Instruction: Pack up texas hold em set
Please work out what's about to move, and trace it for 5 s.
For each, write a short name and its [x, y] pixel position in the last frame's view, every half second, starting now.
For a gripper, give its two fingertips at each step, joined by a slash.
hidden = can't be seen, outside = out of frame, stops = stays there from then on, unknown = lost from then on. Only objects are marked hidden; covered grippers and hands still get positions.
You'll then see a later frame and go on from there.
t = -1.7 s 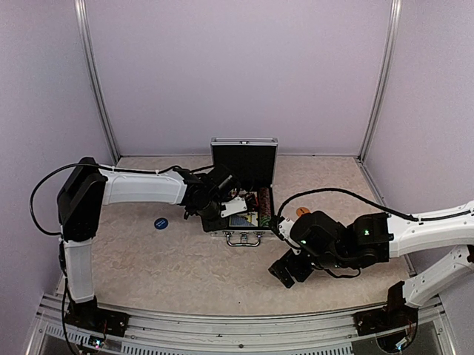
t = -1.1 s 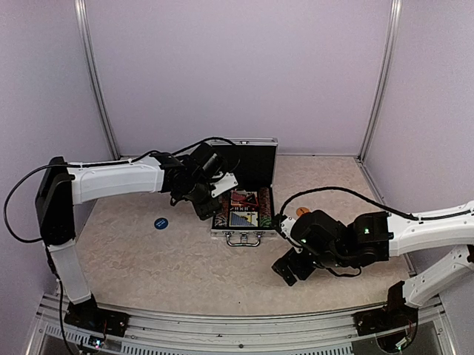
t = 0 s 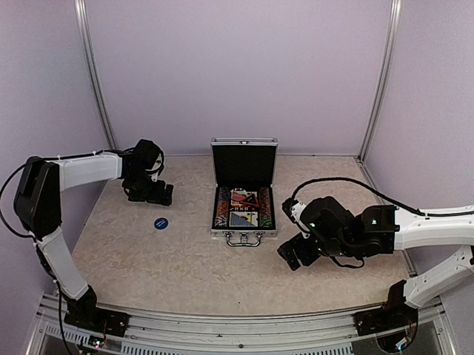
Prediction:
blue small blind button: [161, 223] [161, 223] [161, 223] [161, 223] [163, 223] [164, 224] [162, 225] [141, 223] [127, 221] stops
left gripper: [154, 203]/[169, 205] [149, 219]/[169, 220] [150, 224]/[169, 224] [153, 224]/[169, 224] [156, 223]/[170, 224] [157, 224]/[171, 224] [157, 223]/[172, 224] [148, 213]/[171, 215] [135, 204]/[164, 205] [117, 203]/[147, 201] [113, 220]/[139, 214]

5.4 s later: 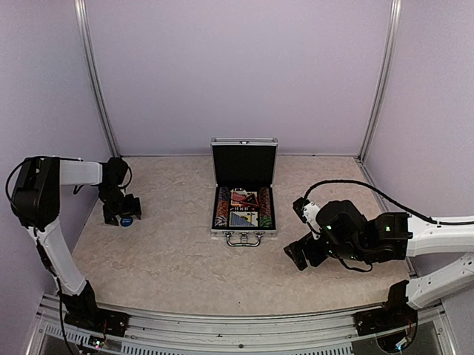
blue small blind button: [127, 221] [127, 221] [126, 221] [124, 221] [126, 221] [139, 221] [166, 216] [199, 212] [232, 207] [235, 210] [235, 214]
left gripper: [116, 225]/[139, 218] [116, 225]/[136, 219] [117, 225]/[134, 219] [118, 224]/[132, 219] [119, 224]/[132, 219] [132, 223]/[147, 219] [159, 216]/[173, 214] [192, 211]/[206, 210] [226, 205]/[239, 205] [228, 208]/[242, 208] [228, 212]/[243, 212]
right gripper: [284, 249]/[301, 270] [284, 249]/[301, 271] [284, 250]/[301, 271] [284, 250]/[301, 271] [284, 250]/[301, 271] [284, 250]/[301, 271] [286, 250]/[302, 270] [290, 249]/[305, 269] [293, 248]/[308, 268] stops

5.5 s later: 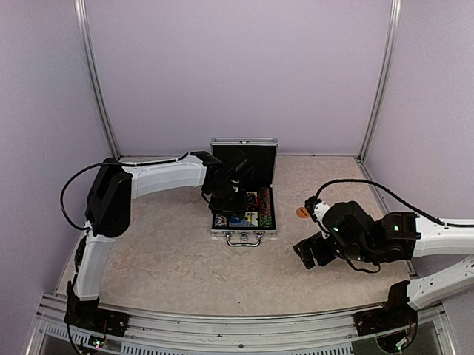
left gripper: [229, 215]/[244, 215] [225, 214]/[243, 214] [216, 211]/[235, 211] [208, 205]/[231, 205] [204, 206]/[228, 206] stops
right gripper: [294, 248]/[308, 268] [293, 248]/[308, 268] [299, 226]/[307, 244] [301, 196]/[303, 216] [294, 191]/[297, 209] [292, 196]/[296, 212] [293, 198]/[296, 214] [294, 200]/[297, 215] stops

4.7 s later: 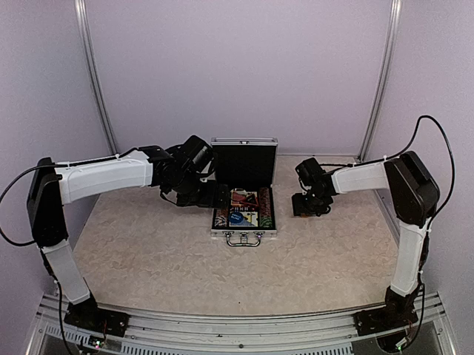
left gripper: [204, 207]/[226, 208] [204, 207]/[225, 207] [203, 207]/[224, 208] [203, 207]/[224, 207] [203, 207]/[224, 207] [202, 208]/[224, 208] [201, 208]/[223, 209] [199, 208]/[220, 209] [195, 208]/[216, 208] [194, 206]/[215, 206] [193, 203]/[213, 203]
right gripper: [293, 200]/[296, 215] [295, 203]/[298, 217] [296, 205]/[298, 217] [296, 206]/[299, 217] [294, 211]/[297, 221] [289, 211]/[293, 221] [274, 207]/[278, 216] [255, 207]/[259, 215] [244, 214]/[249, 223] stops

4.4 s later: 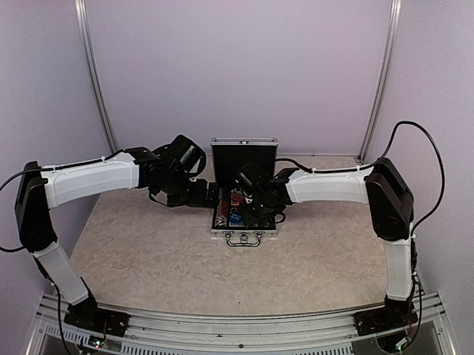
aluminium poker case: [244, 191] [244, 191] [244, 191] [244, 191] [244, 191] [244, 191] [244, 192] [244, 199] [244, 211] stops
left gripper: [195, 207]/[216, 207] [194, 204]/[214, 204] [193, 201]/[212, 201] [195, 157]/[203, 153] [198, 123]/[204, 118] [209, 137]/[220, 127] [213, 142]/[224, 132] [218, 146]/[228, 137] [219, 153]/[227, 143] [224, 176]/[234, 167] [241, 211]/[249, 205]
right gripper: [241, 216]/[247, 225] [242, 215]/[249, 225] [243, 214]/[251, 225] [256, 212]/[263, 225] [268, 216]/[272, 222] [270, 211]/[275, 215] [269, 208]/[274, 212] [272, 198]/[275, 203] [276, 209]/[280, 213] [279, 221]/[281, 223] [265, 230]/[268, 233]

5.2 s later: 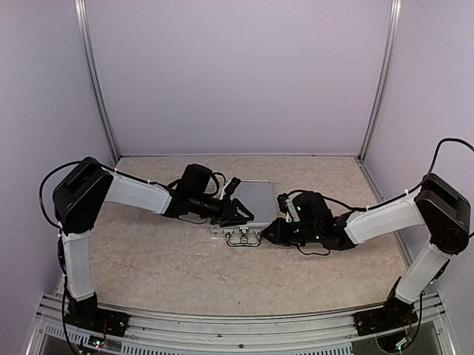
right gripper: [261, 233]/[263, 236] [247, 237]/[249, 240] [240, 238]/[242, 241] [238, 238]/[239, 241] [239, 235]/[240, 238] [239, 229]/[241, 232] [238, 233]/[240, 236] stops

